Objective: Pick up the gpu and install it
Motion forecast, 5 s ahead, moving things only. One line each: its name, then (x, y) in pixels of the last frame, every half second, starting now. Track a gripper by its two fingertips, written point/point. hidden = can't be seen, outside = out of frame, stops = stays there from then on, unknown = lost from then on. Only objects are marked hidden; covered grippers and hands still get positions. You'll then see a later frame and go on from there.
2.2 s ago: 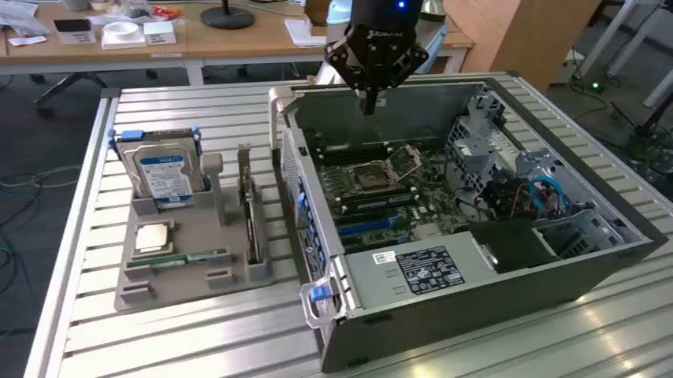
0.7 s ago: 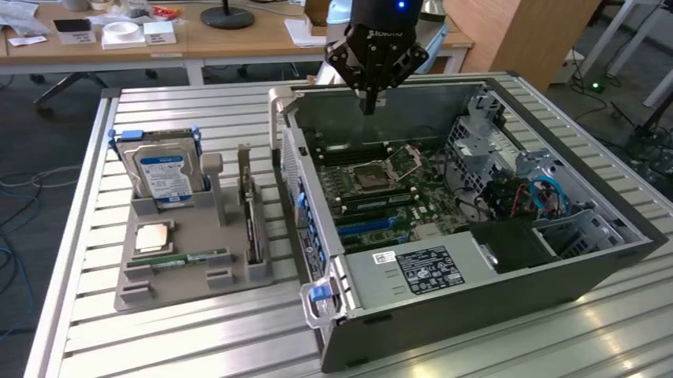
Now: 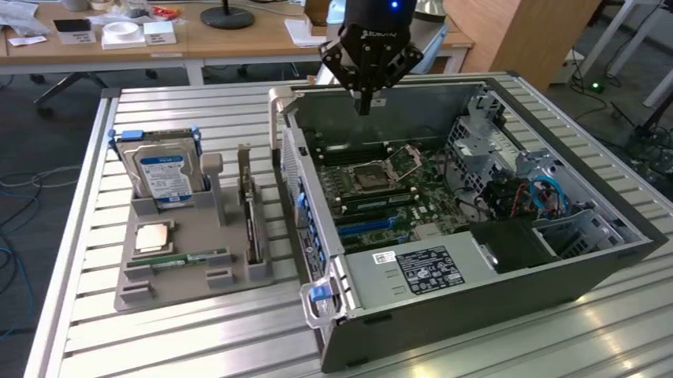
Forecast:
gripper: (360, 112)/(359, 112) (350, 113)/(350, 113) (338, 114)/(337, 114) (323, 115)/(323, 115) (308, 116)/(308, 116) (292, 117)/(291, 117) (275, 117)/(275, 117) (259, 118)/(258, 118) (247, 119)/(247, 119) stops

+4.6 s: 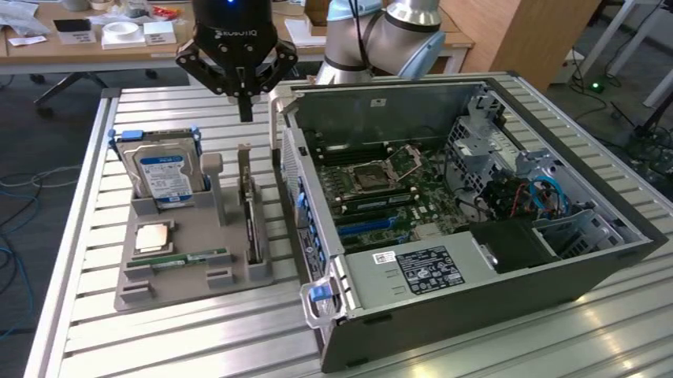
gripper: (247, 119)/(246, 119) (244, 120)/(243, 120) (242, 123)/(242, 123) (242, 129)/(241, 129) (242, 133)/(241, 134) (241, 138)/(240, 138) (240, 142)/(239, 142) (238, 146)/(237, 146) stops

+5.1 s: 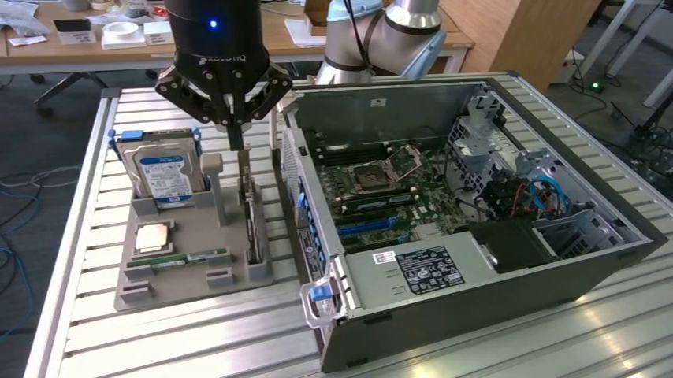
gripper: (238, 148)/(237, 148) (238, 148)/(237, 148) (242, 147)/(233, 148) (249, 147)/(226, 148) (249, 147)/(226, 148) (249, 147)/(226, 148) (249, 147)/(226, 148) (252, 146)/(223, 148) (254, 148)/(220, 150) (255, 153)/(221, 155) (255, 157)/(222, 159)

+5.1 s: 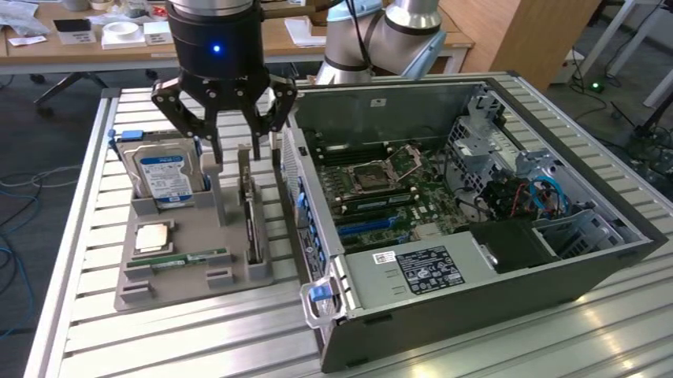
gripper: (255, 157)/(222, 160) (256, 162)/(223, 164) (256, 166)/(223, 168) (257, 166)/(224, 168) (261, 166)/(228, 168) (263, 168)/(231, 170) (264, 169)/(233, 172) (265, 171)/(233, 173) stops

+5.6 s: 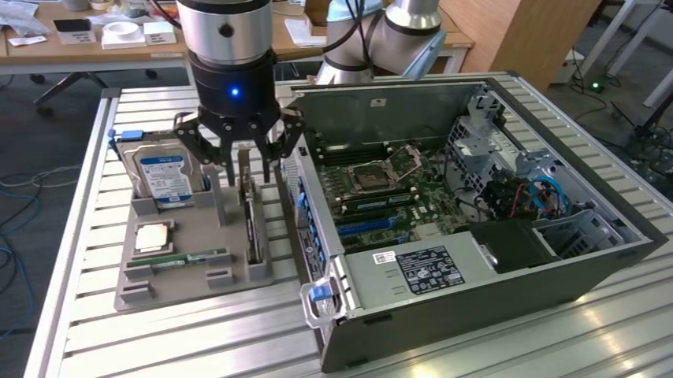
gripper: (265, 179)/(234, 181) (265, 181)/(235, 183) (265, 185)/(235, 187) (265, 188)/(236, 191) (265, 191)/(236, 193) (265, 191)/(236, 193) (264, 191)/(235, 194) (263, 193)/(235, 196) (262, 196)/(234, 199) (262, 200)/(235, 202) (263, 202)/(235, 205)

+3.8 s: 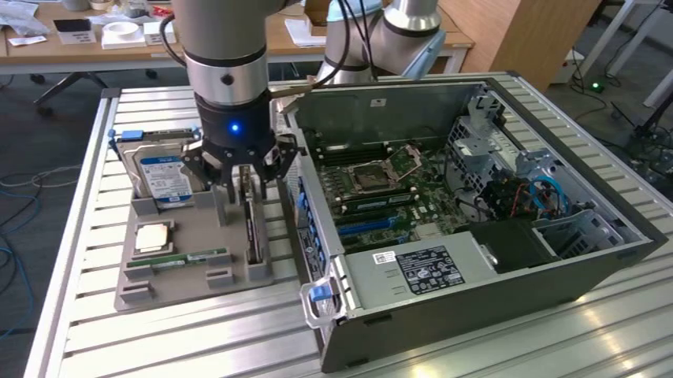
gripper: (263, 195)/(235, 197) (262, 199)/(235, 201) (262, 201)/(235, 203) (263, 204)/(235, 207) (263, 208)/(236, 211) (263, 212)/(237, 214) (264, 214)/(237, 217) stops

